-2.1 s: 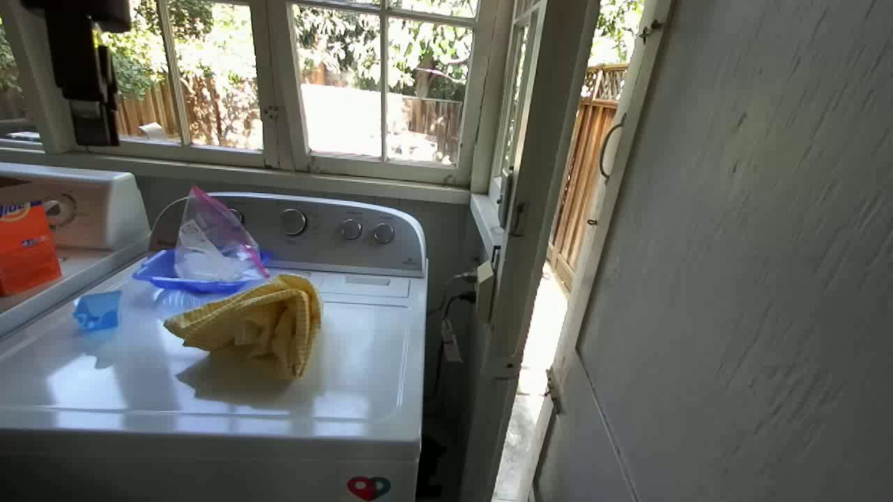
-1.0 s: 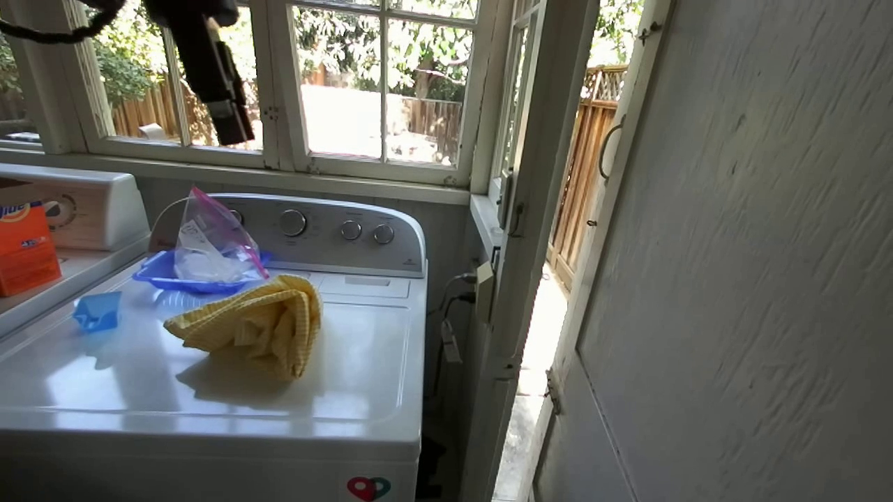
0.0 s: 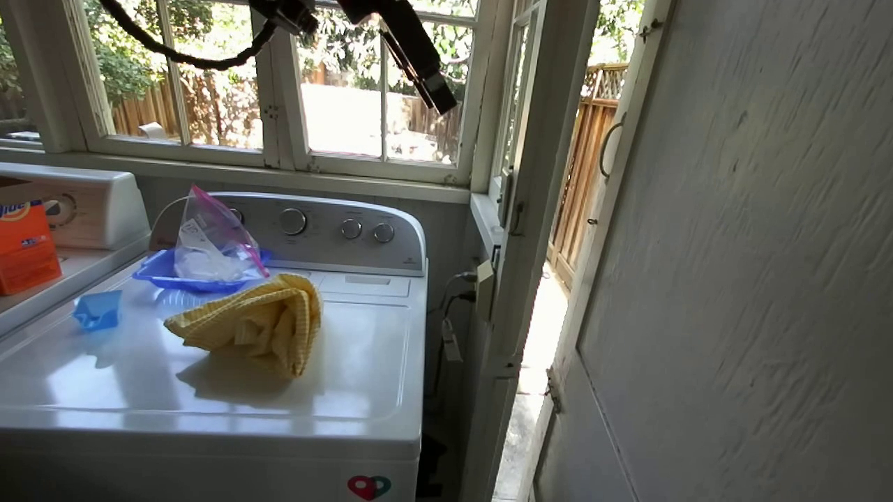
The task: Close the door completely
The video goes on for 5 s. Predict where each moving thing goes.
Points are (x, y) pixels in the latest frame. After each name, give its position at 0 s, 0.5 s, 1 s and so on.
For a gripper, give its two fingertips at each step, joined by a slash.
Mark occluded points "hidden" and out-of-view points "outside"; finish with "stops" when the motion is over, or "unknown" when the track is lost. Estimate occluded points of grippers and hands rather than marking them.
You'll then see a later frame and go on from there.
gripper: (451, 111)/(437, 107) (480, 112)/(463, 106) (566, 129)/(543, 117) (584, 135)/(562, 119) (593, 135)/(571, 119) (611, 139)/(587, 122) (608, 140)/(588, 122) (613, 144)/(603, 133) (621, 147)/(609, 134) (624, 145)/(609, 132) (616, 145)/(599, 134)

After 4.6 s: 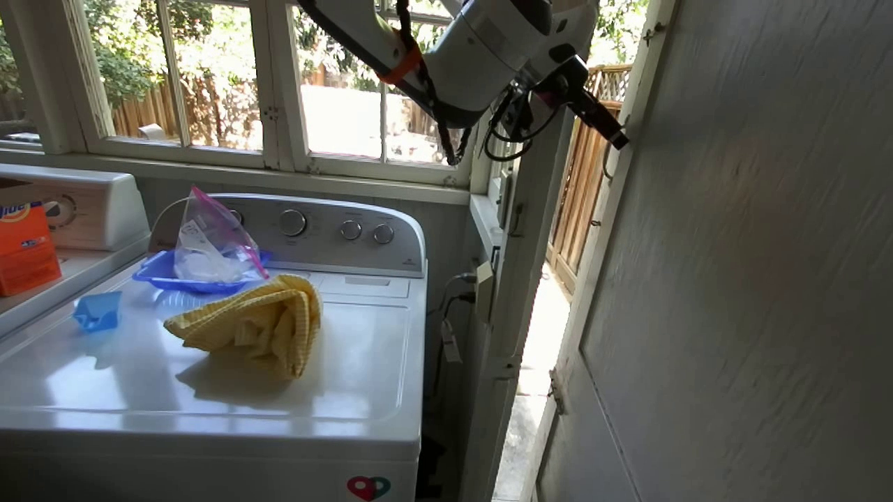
white wooden door: (739, 262) (739, 262) (738, 262) (737, 262) (737, 262) (738, 262) (738, 262) (731, 261) (718, 260) stops
gripper: (624, 143)/(609, 131) (615, 146)/(597, 135) (607, 144)/(595, 138) (609, 145)/(593, 136) (613, 142)/(600, 135) (617, 146)/(605, 139) (613, 145)/(607, 142) (608, 144)/(602, 141) (573, 141)/(567, 138) (560, 140)/(554, 136) (560, 141)/(550, 136)

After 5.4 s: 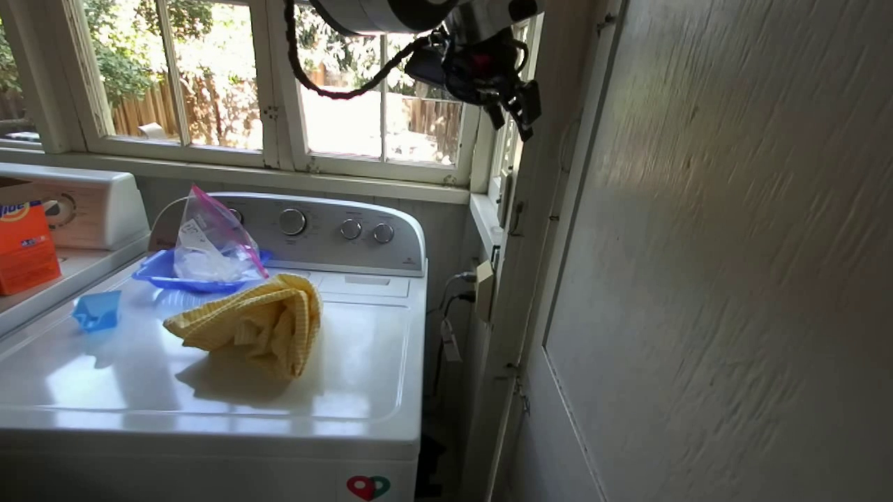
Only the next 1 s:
gripper: (528, 139)/(502, 128) (503, 135)/(471, 123) (490, 125)/(465, 114)

